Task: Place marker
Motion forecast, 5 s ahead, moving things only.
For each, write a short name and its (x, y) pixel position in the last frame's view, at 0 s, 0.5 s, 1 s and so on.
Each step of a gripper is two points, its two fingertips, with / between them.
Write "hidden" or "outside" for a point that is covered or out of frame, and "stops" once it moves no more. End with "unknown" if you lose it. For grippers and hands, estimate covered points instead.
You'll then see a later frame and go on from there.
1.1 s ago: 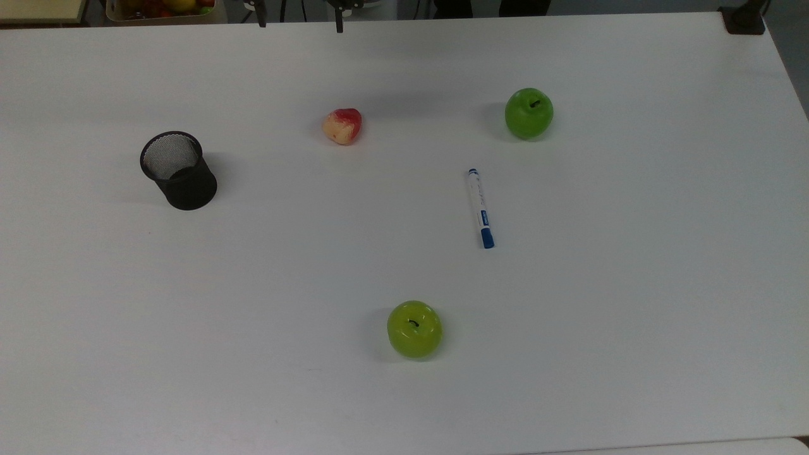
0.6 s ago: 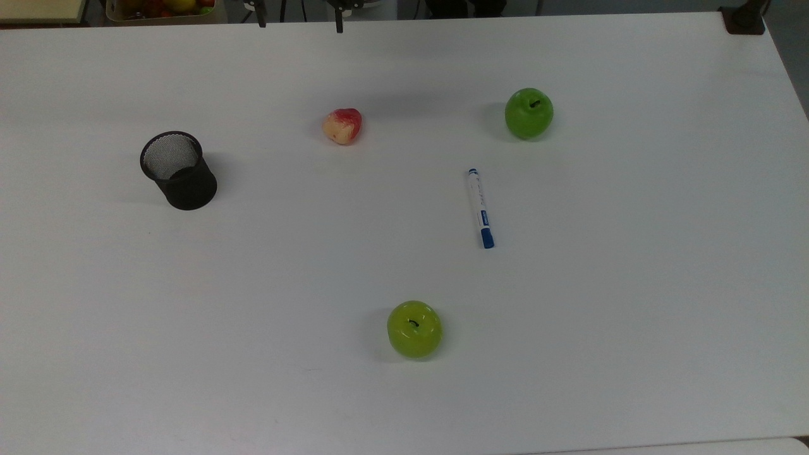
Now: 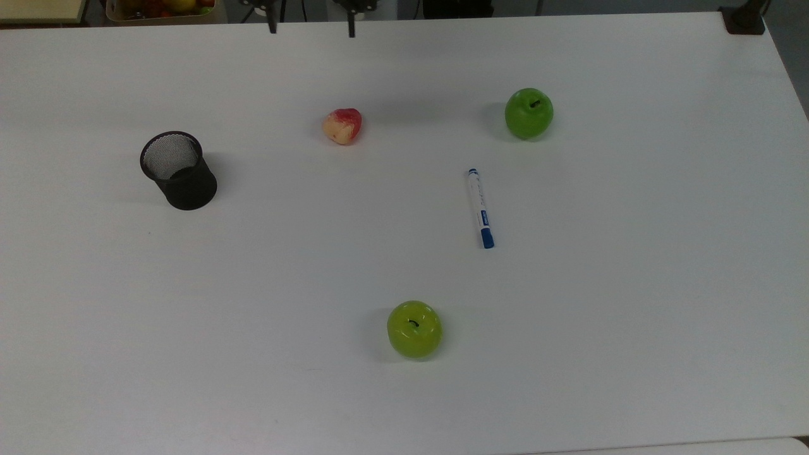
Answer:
white marker with blue cap: (480, 209) (480, 209) (480, 209) (480, 209) (480, 209) (480, 209) (479, 209) (474, 207) (439, 188) (329, 146) (213, 110)
gripper: (278, 32)/(349, 36) (362, 89)/(431, 90) (430, 169)/(490, 165) (439, 206)/(496, 201) (451, 225)/(505, 221) (461, 238)/(501, 235) (477, 241)/(489, 240) (478, 242)/(487, 241) (446, 218)/(456, 218) (297, 169)/(309, 171) (172, 133)/(184, 136)

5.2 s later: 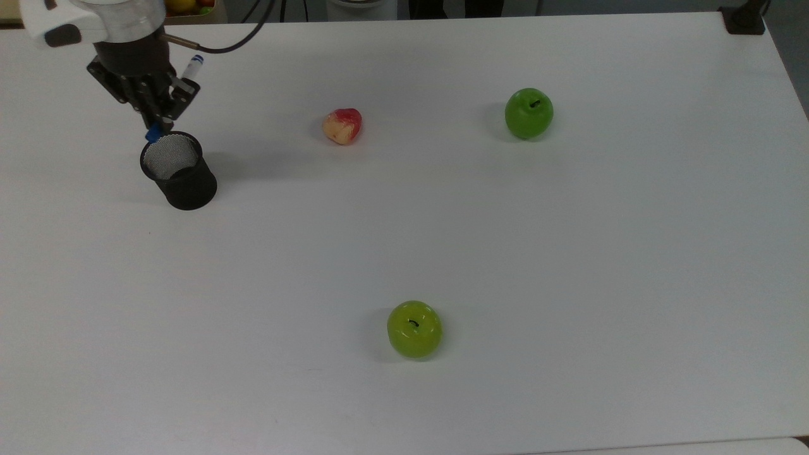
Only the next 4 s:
white marker with blue cap: (174, 99) (136, 124) (132, 156) (143, 168) (153, 169) (173, 170) (182, 171) stops
gripper: (153, 129)/(164, 133) (112, 149)/(123, 154) (104, 179)/(114, 183) (120, 191)/(130, 195) (124, 192)/(138, 197) (112, 181)/(168, 200) (114, 182)/(172, 201) (131, 161)/(191, 180) (226, 82)/(294, 92)

